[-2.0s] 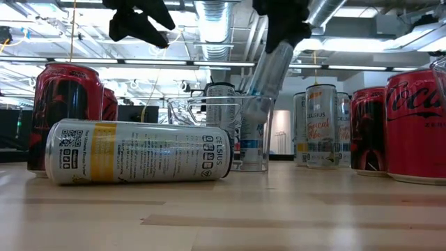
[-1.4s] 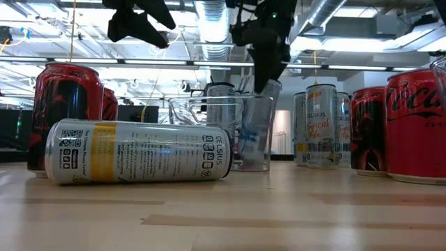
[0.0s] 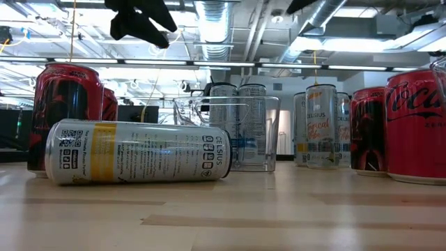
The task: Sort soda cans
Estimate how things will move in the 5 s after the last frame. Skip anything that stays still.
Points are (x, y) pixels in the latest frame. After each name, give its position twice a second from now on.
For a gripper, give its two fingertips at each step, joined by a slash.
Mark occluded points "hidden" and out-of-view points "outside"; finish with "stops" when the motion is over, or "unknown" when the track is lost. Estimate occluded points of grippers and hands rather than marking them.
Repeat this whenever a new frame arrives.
red Coca-Cola Zero can: (422, 126) (422, 126) (422, 126) (422, 126) (422, 126) (420, 126) (412, 113) (398, 36) hidden hidden hidden
robot's left gripper: (169, 46)/(176, 32) (170, 46)/(177, 32) (175, 40)/(181, 27) (180, 34)/(186, 20) (179, 34)/(185, 19) (176, 33)/(181, 15) (170, 39)/(174, 24) (170, 41)/(175, 27) (172, 43)/(178, 32) stops
robot's right gripper: outside/(287, 14) outside outside outside/(428, 18) (395, 53)/(435, 55) (391, 103)/(432, 100) (391, 108)/(420, 110) outside/(396, 24) outside outside outside

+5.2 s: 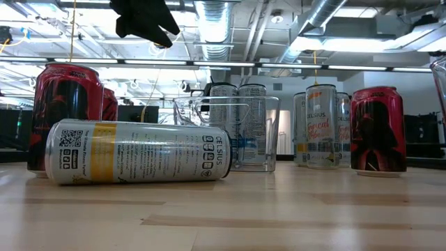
red and black Darth Vader can: (378, 132) (378, 132) (378, 132) (378, 132) (378, 132) (376, 131) (370, 131) (363, 96) hidden hidden hidden
robot's left gripper: (172, 45)/(179, 34) (171, 45)/(177, 33) (169, 46)/(175, 34) (168, 44)/(174, 31) (163, 41)/(168, 26) (138, 54)/(142, 38) (102, 73)/(104, 55) (113, 59)/(117, 42) (126, 53)/(133, 34) (144, 39)/(154, 16) (152, 33)/(163, 9)
robot's right gripper: outside outside outside outside (347, 55)/(383, 61) (354, 105)/(389, 105) (348, 115)/(374, 117) (373, 31)/(398, 43) outside outside outside

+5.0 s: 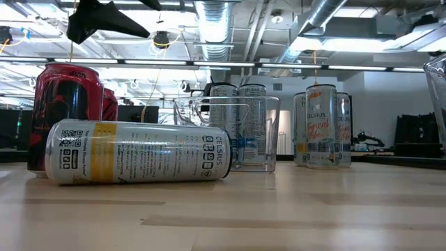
red Coca-Cola Zero can: (92, 128) (92, 128) (92, 128) (92, 128) (92, 128) (93, 128) (96, 128) (106, 129) (105, 129) (135, 99) (171, 61)
robot's left gripper: (152, 33)/(163, 9) (153, 31)/(164, 6) (152, 32)/(162, 8) (136, 31)/(145, 1) (98, 65)/(109, 49) (95, 84)/(101, 74) (92, 108)/(98, 98) (106, 106)/(111, 95) (111, 124)/(117, 116) (123, 114)/(127, 106) (166, 42)/(172, 18)

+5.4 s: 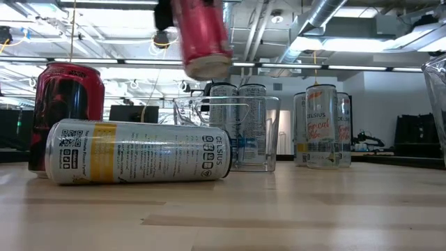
red Coca-Cola Zero can: (201, 31) (278, 54) (299, 121) (293, 119) (293, 119) (293, 119) (294, 116) (294, 110) hidden hidden hidden
robot's left gripper: (208, 31)/outside (284, 44)/(302, 3) (302, 109)/(328, 87) (290, 82)/(312, 48) (227, 33)/outside (185, 59)/(178, 31) (166, 67)/(157, 41) (164, 64)/(157, 40) (190, 59)/(192, 34) (203, 59)/(211, 34) (207, 64)/(217, 43)
robot's right gripper: outside outside outside outside outside/(327, 22) (287, 45)/(284, 76) (279, 85)/(280, 107) (281, 57)/(288, 85) outside outside outside

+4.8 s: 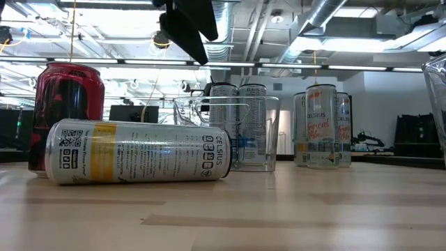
red and black Darth Vader can: (67, 119) (67, 119) (67, 119) (67, 119) (67, 119) (67, 119) (67, 119) (67, 119) (67, 119) (68, 120) (79, 112)
robot's left gripper: (206, 63)/(215, 40) (207, 65)/(217, 43) (207, 65)/(216, 44) (207, 64)/(214, 40) (207, 64)/(215, 41) (209, 63)/(218, 38) (205, 63)/(211, 29) (142, 50)/(140, 25) (107, 30)/(97, 6) (85, 84)/(69, 72) (86, 106)/(74, 101)

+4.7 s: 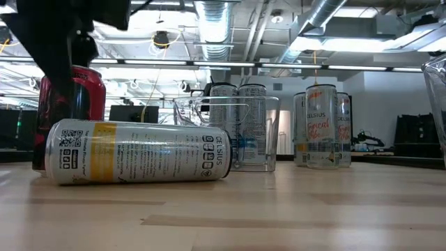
red and black Darth Vader can: (69, 120) (85, 106) (180, 31) (246, 19) (251, 70) (228, 115) stops
white Celsius can with yellow band: (139, 152) (139, 152) (139, 152) (139, 152) (139, 152) (127, 151) (119, 151) stops
robot's left gripper: (84, 100)/(69, 93) (99, 94)/(90, 86) outside (232, 16)/outside (239, 60)/(251, 20) (225, 100)/(230, 83) (237, 91)/(237, 55) (200, 45)/outside (158, 14)/outside (149, 8)/outside (139, 5)/outside
robot's right gripper: outside outside outside outside outside outside outside outside outside/(245, 34) (200, 13)/(231, 63) (202, 66)/(232, 96)

